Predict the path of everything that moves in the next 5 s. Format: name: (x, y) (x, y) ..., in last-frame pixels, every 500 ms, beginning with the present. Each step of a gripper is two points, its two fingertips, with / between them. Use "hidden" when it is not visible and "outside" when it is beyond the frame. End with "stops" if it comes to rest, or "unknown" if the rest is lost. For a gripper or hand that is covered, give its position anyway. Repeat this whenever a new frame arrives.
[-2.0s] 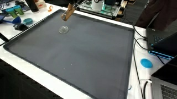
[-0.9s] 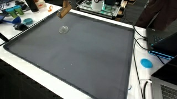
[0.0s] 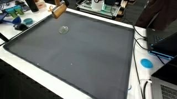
wooden hand roller: (59, 8) (56, 8) (51, 6) (46, 5) (45, 5) (44, 5) (44, 5) (45, 6) (45, 7) (47, 7) (48, 8)

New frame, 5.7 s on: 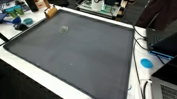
wooden hand roller: (50, 8) (52, 8) (57, 8) (62, 6) (67, 4) (68, 3) (68, 4) (67, 11) (65, 17) (64, 20) (63, 23)
gripper: outside outside outside outside outside outside outside (63, 0)/outside (61, 8)/(66, 6) (59, 13)/(64, 9) (58, 15)/(63, 12)

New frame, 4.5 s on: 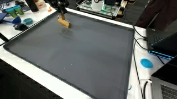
wooden hand roller: (64, 20) (63, 22) (62, 24) (61, 24) (61, 24) (60, 25) (60, 25) (60, 26) (59, 27) (57, 27) (56, 28)
gripper: (59, 12)/(64, 9) (58, 15)/(63, 12) (57, 16)/(61, 13) (56, 17)/(60, 14) (56, 17)/(60, 14) (55, 18)/(60, 14) (54, 18)/(59, 15) (54, 18)/(59, 15) (52, 19)/(58, 16) (51, 19)/(56, 16) (49, 20)/(55, 17)

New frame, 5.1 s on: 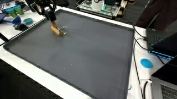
wooden hand roller: (56, 28) (47, 33) (44, 32) (43, 27) (48, 23) (54, 23) (58, 23) (61, 24) (63, 24) (64, 25) (67, 25)
gripper: (48, 20)/(54, 17) (39, 24)/(46, 22) (38, 24)/(45, 22) (34, 14)/(44, 13) (42, 8)/(51, 9) (50, 9)/(59, 10) (56, 10)/(64, 13) (60, 13)/(68, 15) (62, 14)/(69, 16) (64, 15)/(71, 17) (66, 16)/(73, 17)

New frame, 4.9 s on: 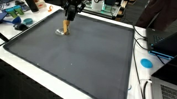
wooden hand roller: (67, 25) (67, 25) (67, 26) (67, 25) (61, 23) (55, 18) (52, 11) (48, 8) (46, 10) (44, 12) (43, 13)
gripper: (66, 16)/(73, 17) (67, 15)/(74, 17) (66, 15)/(74, 17) (64, 14)/(72, 15) (54, 9)/(63, 11) (45, 2)/(54, 3) outside outside outside (30, 0)/outside (29, 3)/outside

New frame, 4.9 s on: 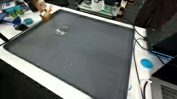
wooden hand roller: (43, 12) (43, 13) (43, 14) (43, 15) (44, 17) (46, 16) (50, 15) (55, 14) (60, 13) (62, 13) (63, 13)
gripper: (29, 2)/outside (29, 3)/outside (29, 4)/(35, 0) (29, 5)/(35, 2) (30, 7)/(36, 4) (33, 6)/(40, 3) (39, 2)/(47, 0) outside outside outside outside/(66, 0)

